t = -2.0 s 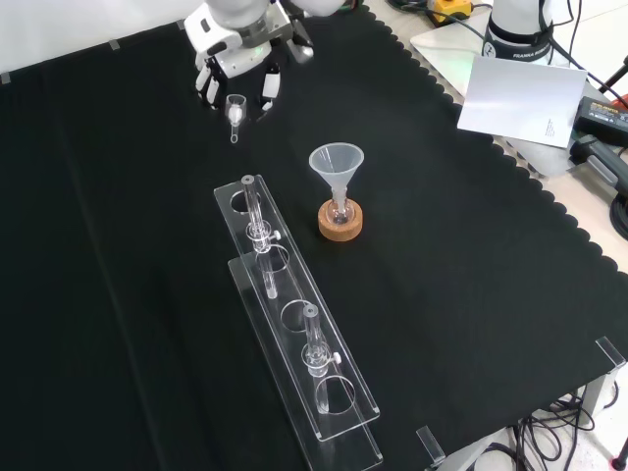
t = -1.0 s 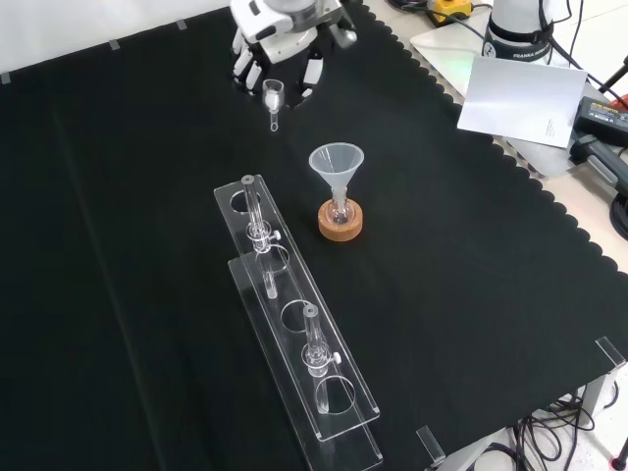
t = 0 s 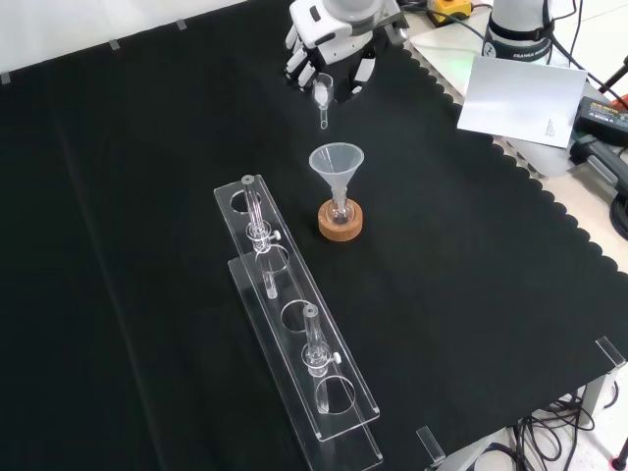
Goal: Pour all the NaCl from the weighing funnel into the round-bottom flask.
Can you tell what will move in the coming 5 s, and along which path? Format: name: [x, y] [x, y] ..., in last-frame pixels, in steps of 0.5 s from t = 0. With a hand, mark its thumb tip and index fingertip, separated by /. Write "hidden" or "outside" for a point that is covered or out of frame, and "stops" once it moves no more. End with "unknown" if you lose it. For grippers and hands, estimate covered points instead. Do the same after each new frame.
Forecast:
glass weighing funnel: [323, 94] [325, 97] [326, 105] [324, 110] [324, 112] [325, 110] [326, 100] [322, 104] [322, 111] [328, 117] [330, 118]
five-fingered robot hand: [339, 98]/[311, 91] [341, 101]/[312, 94] [341, 107]/[313, 102] [339, 111]/[311, 107] [341, 113]/[311, 109] [342, 112]/[311, 108] [341, 102]/[311, 96] [337, 105]/[309, 102] [338, 109]/[309, 107] [342, 114]/[314, 114] [343, 115]/[315, 115]

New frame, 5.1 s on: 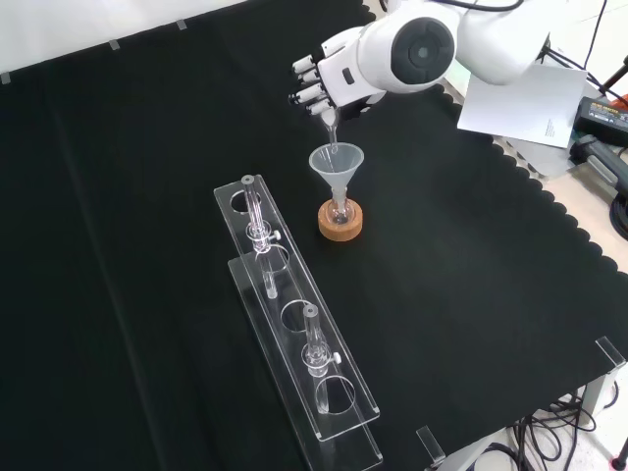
glass weighing funnel: [330, 118] [332, 119] [334, 121] [336, 121] [337, 122] [337, 119] [341, 121] stops
five-fingered robot hand: [343, 115]/[315, 115] [344, 115]/[317, 116] [345, 116]/[320, 119] [347, 115]/[323, 122] [347, 115]/[325, 124] [347, 112]/[326, 122] [350, 114]/[332, 126] stops

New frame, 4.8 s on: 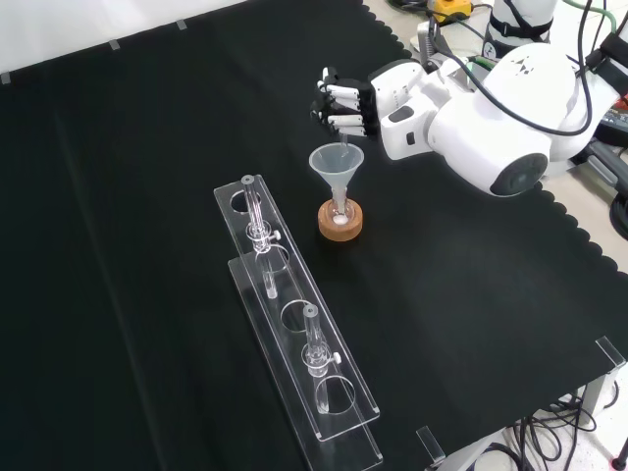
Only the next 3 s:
glass weighing funnel: [342, 123] [342, 121] [340, 117] [338, 111] [325, 100] [310, 88] [295, 76]
five-fingered robot hand: [352, 116]/[334, 127] [352, 114]/[330, 122] [352, 112]/[326, 115] [352, 108]/[322, 108] [341, 99]/[310, 96] [326, 88]/[295, 82] [312, 78]/[281, 69]

